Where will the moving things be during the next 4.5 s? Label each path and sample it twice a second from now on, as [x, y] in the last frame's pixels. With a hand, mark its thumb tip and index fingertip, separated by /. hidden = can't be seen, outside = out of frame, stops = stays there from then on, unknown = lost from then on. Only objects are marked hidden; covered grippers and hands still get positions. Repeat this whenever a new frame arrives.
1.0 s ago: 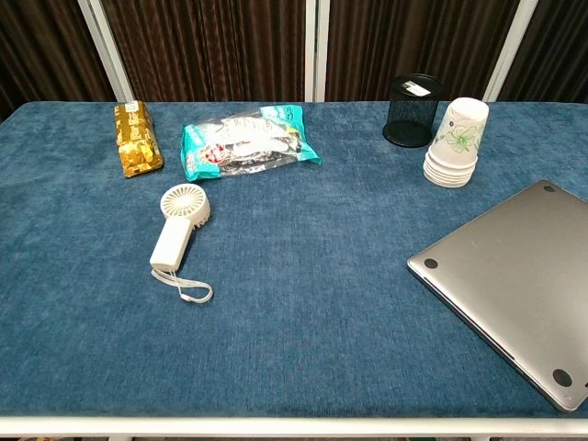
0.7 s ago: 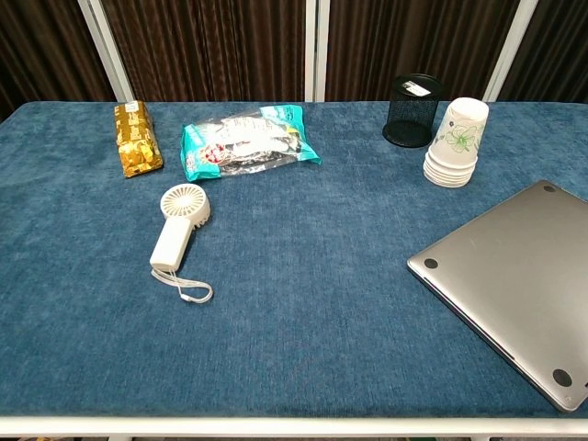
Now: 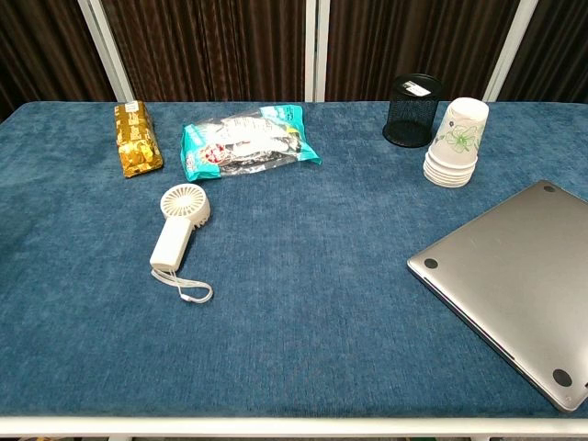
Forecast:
silver and black robot hand: outside [0, 253]/[30, 205] [60, 251]/[119, 209] [102, 256]/[160, 211] [117, 264]/[171, 221] [123, 260]/[175, 219] [123, 263]/[175, 222] [122, 266]/[176, 224] [94, 195]/[141, 144] outside

